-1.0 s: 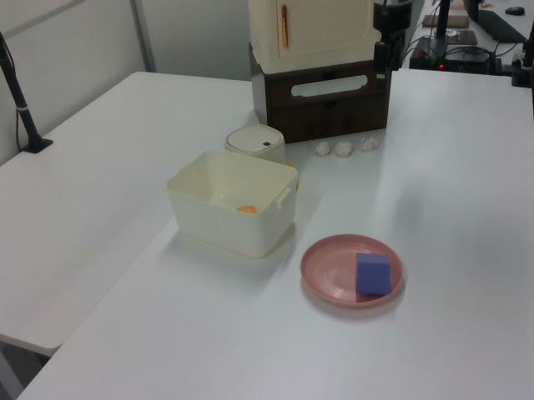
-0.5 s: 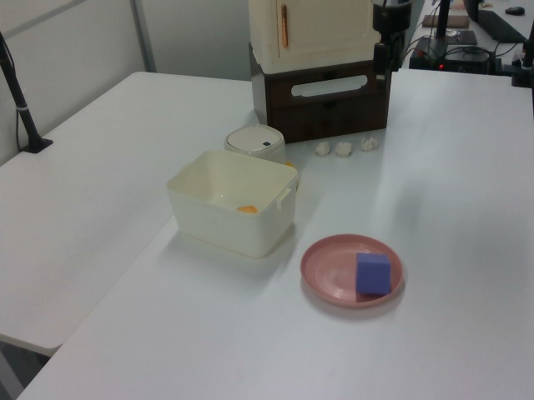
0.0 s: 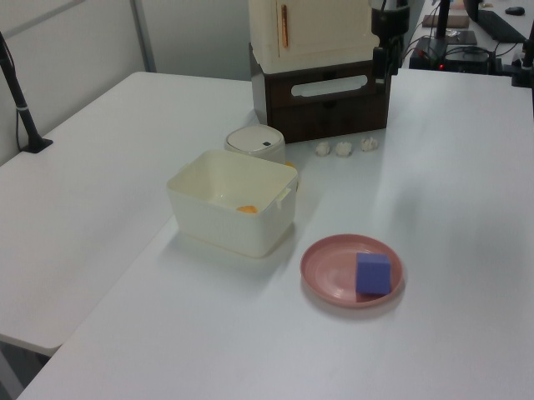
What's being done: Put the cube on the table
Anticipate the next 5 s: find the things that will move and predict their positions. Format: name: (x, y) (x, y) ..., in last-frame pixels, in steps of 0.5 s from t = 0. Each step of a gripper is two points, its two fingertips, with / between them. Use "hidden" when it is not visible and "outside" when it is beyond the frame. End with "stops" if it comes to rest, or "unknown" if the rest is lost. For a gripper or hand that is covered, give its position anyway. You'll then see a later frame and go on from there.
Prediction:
purple cube: (373, 273) (373, 273) (373, 273) (373, 273) (373, 273) (373, 273) (373, 273) (372, 276) (364, 250) (362, 193) (369, 177)
gripper: (393, 76)/(381, 93) (392, 79)/(381, 96) (392, 82)/(380, 98) (391, 82)/(380, 98) (378, 112)/(372, 128) (381, 173)/(385, 186) (371, 222)/(375, 238) (369, 258)/(372, 278) (371, 271)/(373, 285) (362, 177)/(361, 187) (372, 157)/(371, 174)

